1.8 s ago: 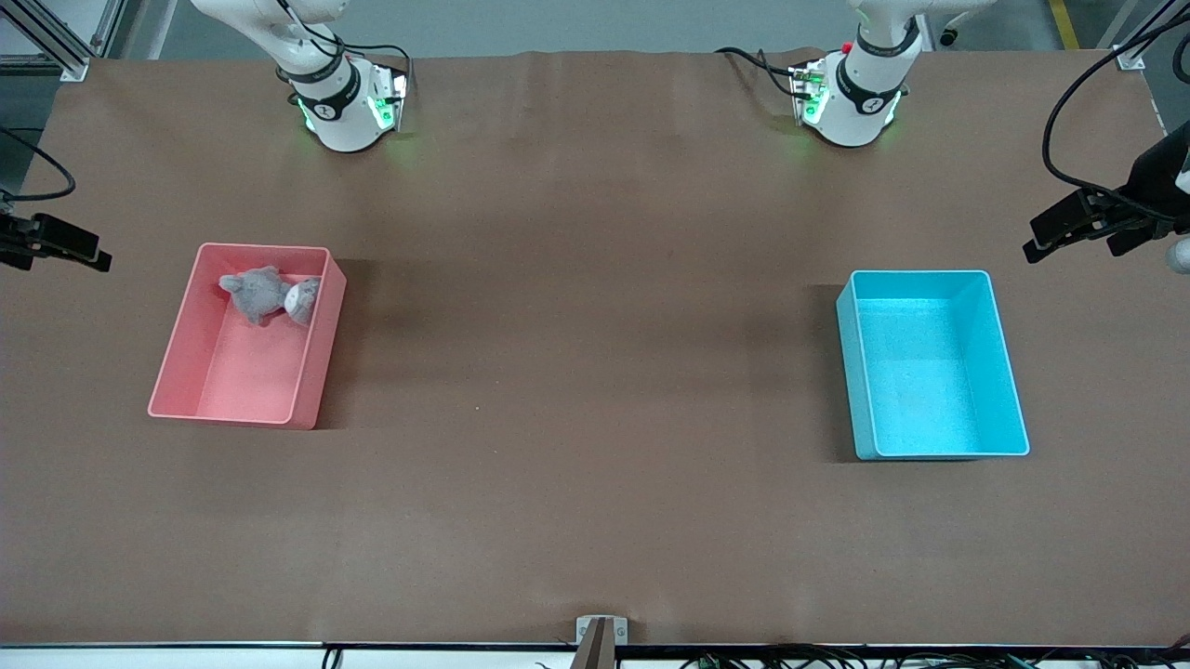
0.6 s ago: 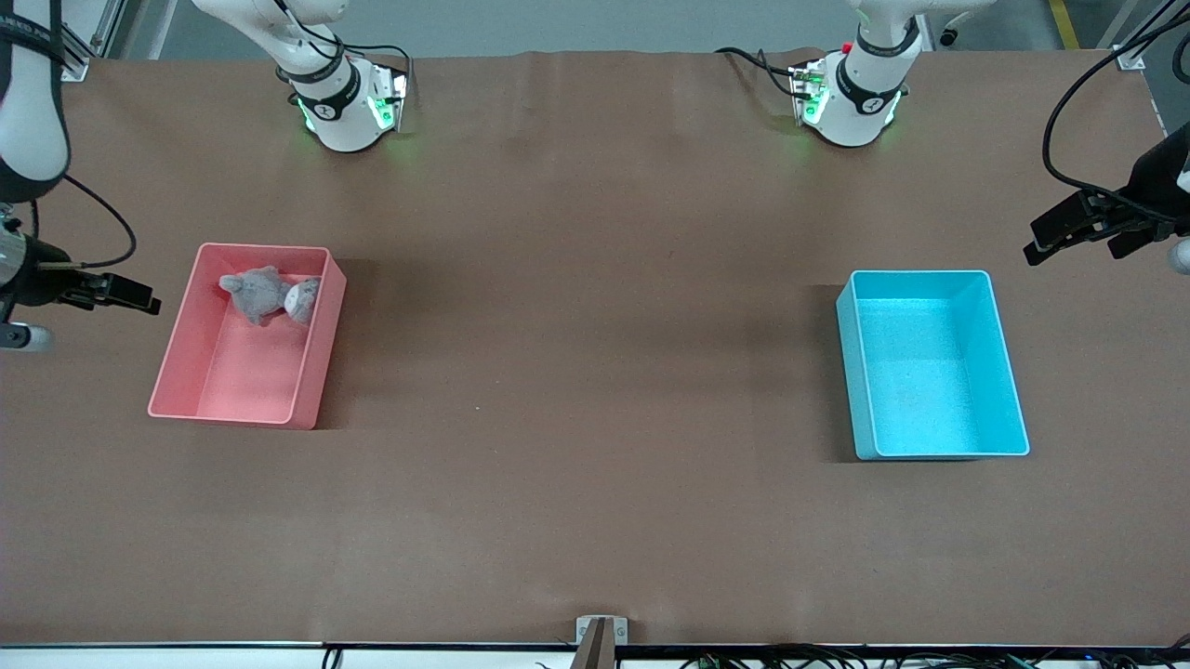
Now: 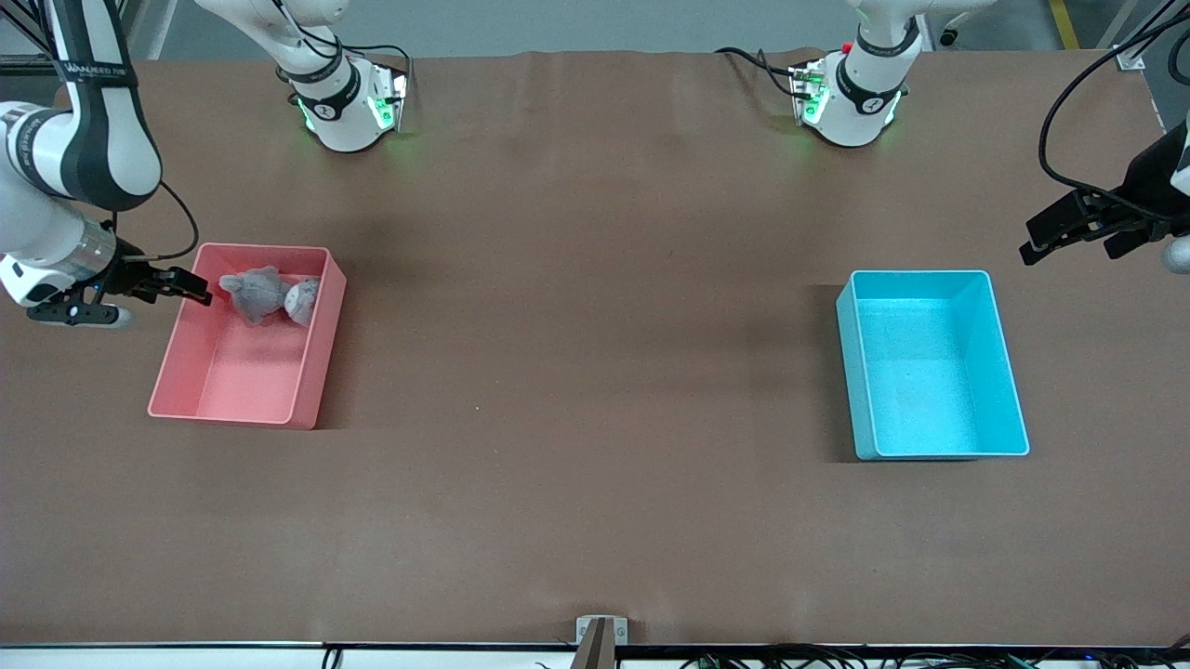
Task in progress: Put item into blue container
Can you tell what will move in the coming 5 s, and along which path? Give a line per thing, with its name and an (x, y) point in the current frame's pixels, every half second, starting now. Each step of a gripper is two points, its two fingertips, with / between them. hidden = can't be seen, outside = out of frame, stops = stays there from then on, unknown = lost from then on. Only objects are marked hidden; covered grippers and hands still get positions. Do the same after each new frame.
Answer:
gray plush toy: (257, 294) (257, 294) (257, 294) (257, 294) (257, 295) (266, 292) (274, 288) (283, 284) (434, 303) (553, 319) (587, 327)
robot's left gripper: (1026, 259)/(1103, 253) (1017, 258)/(1095, 253) (1015, 258)/(1093, 253) (1015, 258)/(1093, 253) (1014, 258)/(1092, 253) (1014, 258)/(1092, 253) (1014, 258)/(1092, 253) (1014, 258)/(1092, 253) (1013, 259)/(1091, 254) (976, 257)/(1052, 256) (857, 283)/(925, 288)
robot's right gripper: (155, 298)/(206, 300) (193, 292)/(240, 295) (213, 291)/(256, 296) (227, 291)/(268, 297) (245, 293)/(270, 297) (253, 293)/(263, 295) (206, 289)/(216, 290) (268, 281)/(279, 286) (441, 300)/(451, 308) (567, 320)/(574, 329) (578, 326)/(585, 334)

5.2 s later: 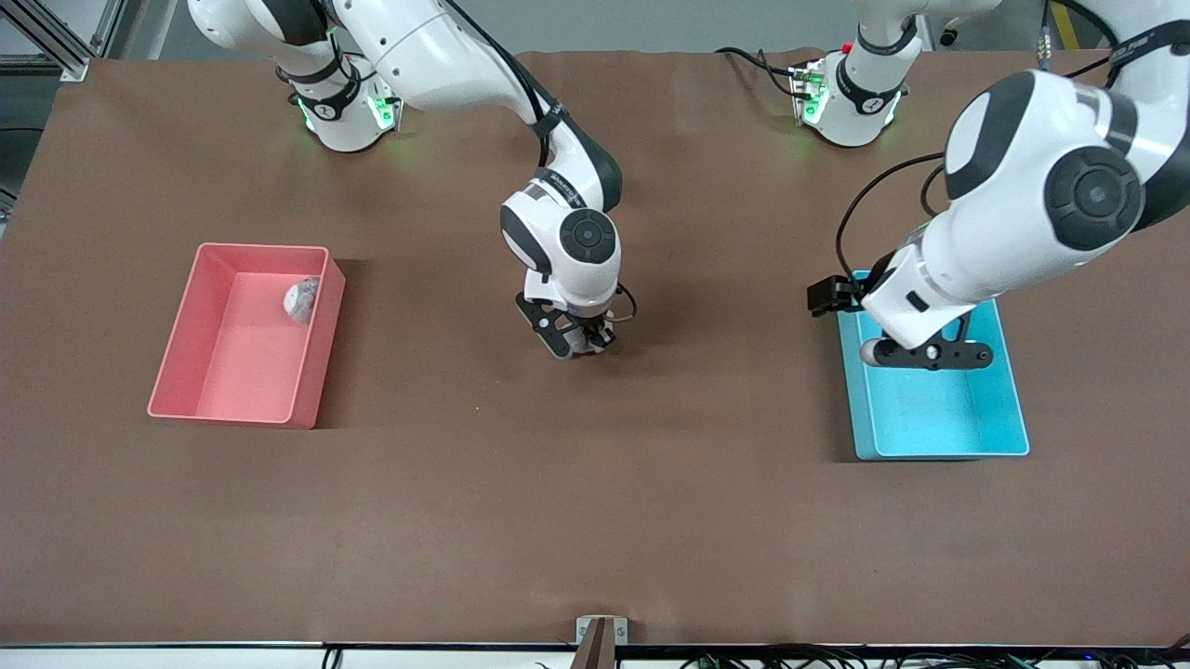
robot's left gripper: (817, 310)/(882, 313) (758, 339)/(818, 337) (729, 356)/(787, 350) (696, 357)/(754, 349) (603, 360)/(651, 340) (569, 355)/(610, 331) (566, 347)/(607, 323) (570, 347)/(609, 323) (569, 345)/(608, 322) (560, 343)/(598, 322) (568, 342)/(585, 332)
robot's right gripper: (580, 326)/(586, 334) (573, 321)/(596, 348) (534, 339)/(573, 370) (411, 348)/(461, 373) (254, 324)/(310, 336) (215, 303)/(266, 312) (232, 300)/(277, 308) (260, 304)/(301, 308) (274, 304)/(311, 305) (275, 300)/(311, 301) (284, 297)/(317, 297)

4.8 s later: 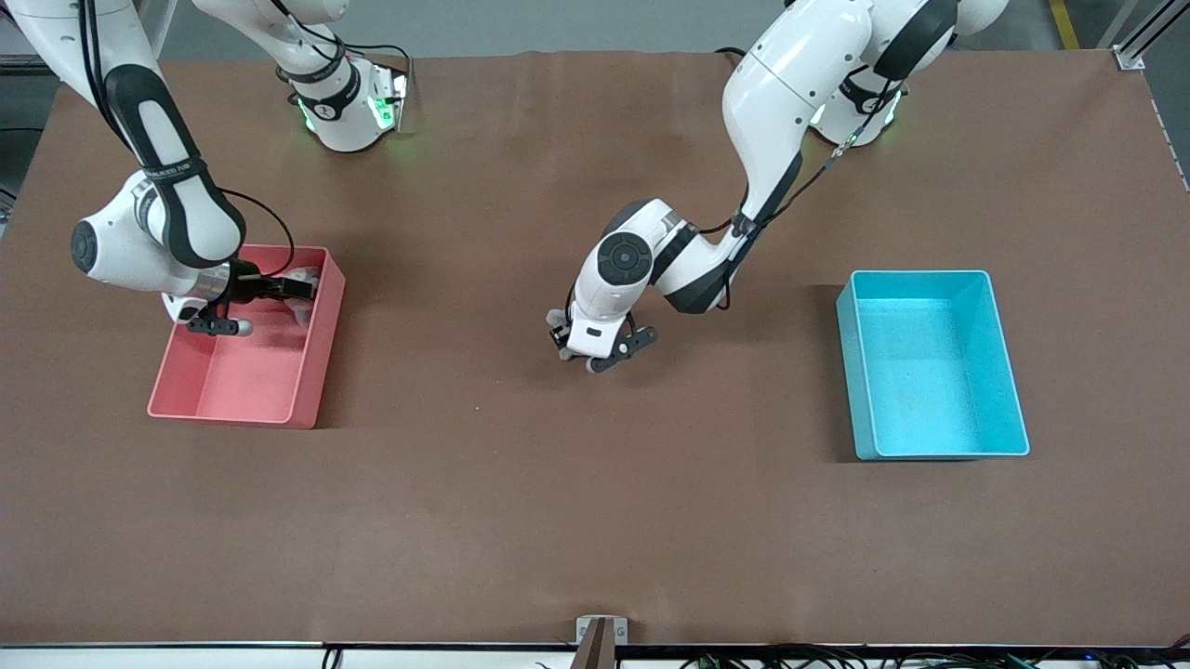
gray plush toy: (580, 329) (586, 336) (657, 325) (793, 311) (887, 320) (922, 347) (926, 357) (923, 365) (930, 375) stops
gray and white plush toy: (301, 294) (301, 294) (301, 294) (301, 293) (300, 293) (298, 295) (327, 302) (363, 309) (458, 323) (539, 338) (573, 346)
robot's left gripper: (565, 343)/(592, 328) (572, 345)/(584, 338) (644, 332)/(656, 325) (781, 310)/(795, 305) (909, 316)/(924, 314) (916, 347)/(930, 346) (908, 358)/(921, 358) (905, 363)/(933, 363) (904, 360)/(957, 360) (873, 343)/(929, 343) (777, 325)/(832, 319)
robot's right gripper: (284, 294)/(318, 295) (284, 297)/(317, 297) (288, 293)/(321, 294) (295, 292)/(321, 293) (303, 294)/(314, 294) (303, 296)/(312, 296) (261, 302)/(271, 302) (309, 309)/(321, 313) (442, 325)/(454, 332) (537, 335)/(548, 344) (573, 343)/(582, 351)

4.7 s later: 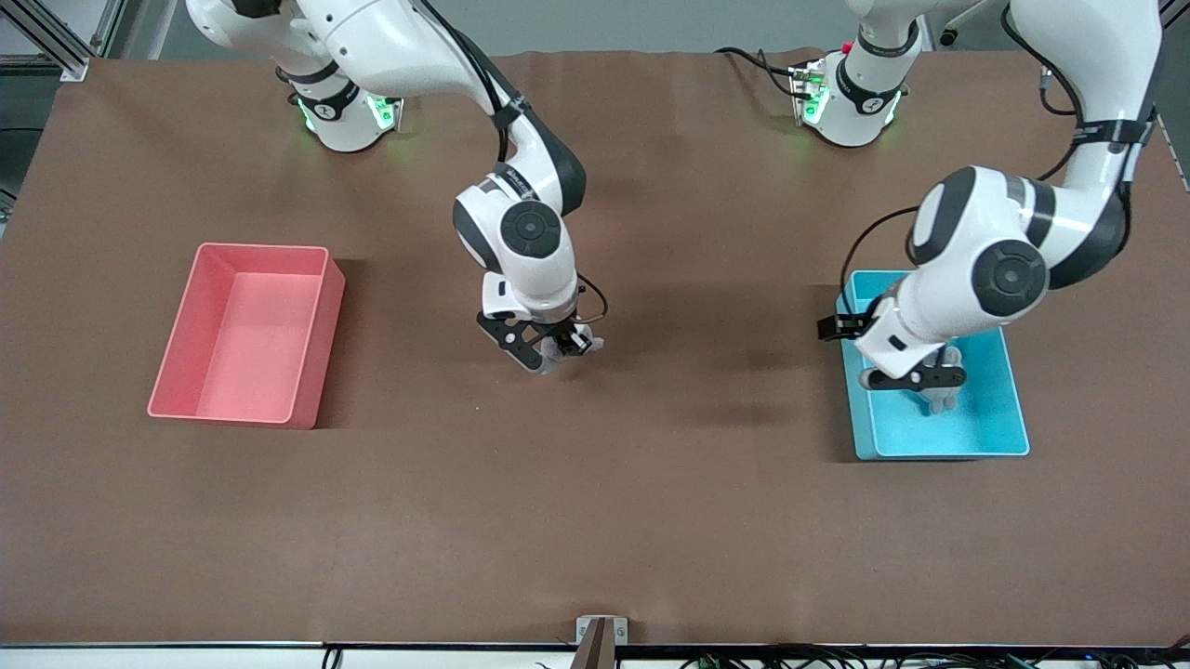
gray and white plush toy: (567, 344) (578, 347) (589, 351) (596, 354) (595, 355) (595, 355) (595, 355) (595, 355) (596, 356) (598, 357) (645, 373)
robot's left gripper: (827, 336)/(883, 333) (748, 326)/(804, 318) (705, 348)/(757, 334) (685, 365)/(734, 347) (643, 369)/(690, 348) (589, 371)/(635, 353) (564, 354)/(610, 341) (572, 359)/(619, 348) (575, 359)/(619, 348) (587, 364)/(605, 360) (637, 380)/(651, 374)
robot's right gripper: (554, 341)/(564, 349) (580, 340)/(589, 348) (573, 339)/(597, 359) (534, 363)/(574, 392) (428, 378)/(479, 400) (265, 379)/(327, 388) (113, 351)/(179, 354) (76, 333)/(143, 336) (95, 336)/(161, 336) (83, 306)/(150, 306) (85, 272)/(153, 272)

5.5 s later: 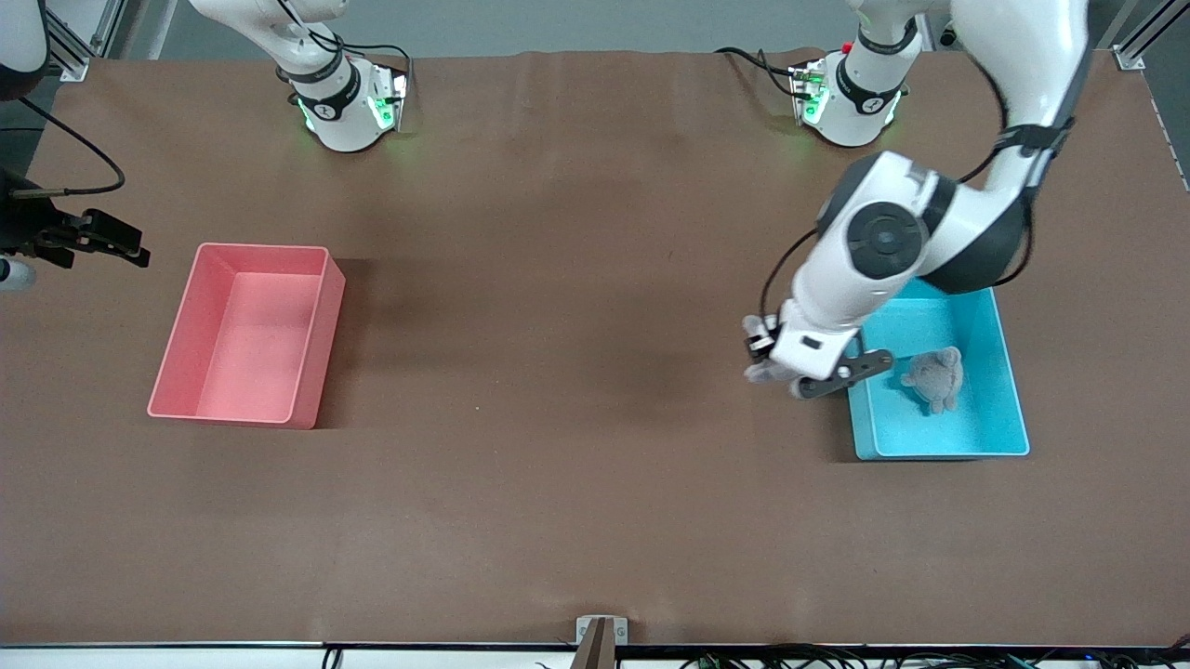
gray and white plush toy: (772, 353) (859, 334) (915, 329) (905, 352) (904, 356) (902, 359) (891, 361) stops
robot's left gripper: (770, 356)/(786, 351) (887, 334)/(903, 331) (914, 333)/(929, 331) (900, 352)/(914, 351) (896, 354)/(914, 352) (895, 360)/(945, 356) (929, 350)/(986, 342) (964, 330)/(1022, 322) (1011, 287)/(1074, 277) (1024, 266)/(1092, 257) (1027, 265)/(1100, 257)
robot's right gripper: (74, 261)/(144, 260) (57, 255)/(130, 255) (48, 237)/(120, 237) stops

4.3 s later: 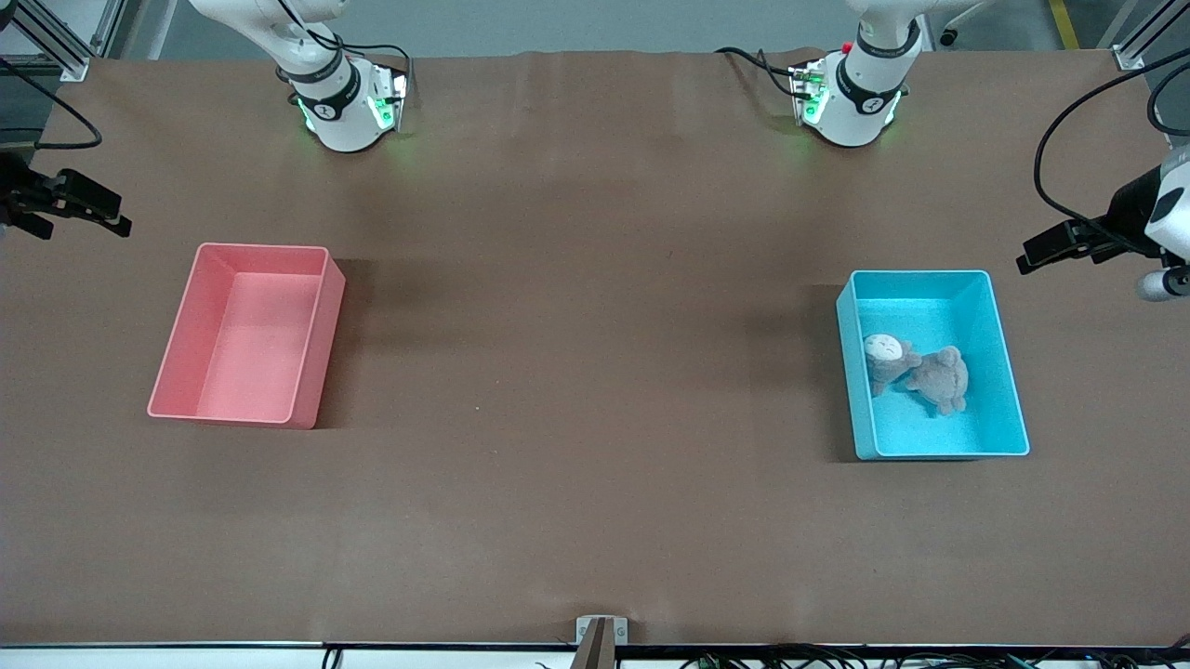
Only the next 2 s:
robot's left gripper: (1022, 268)/(1089, 258) (1020, 265)/(1091, 258) (1042, 259)/(1116, 251) (1055, 255)/(1131, 247) (1040, 253)/(1118, 248)

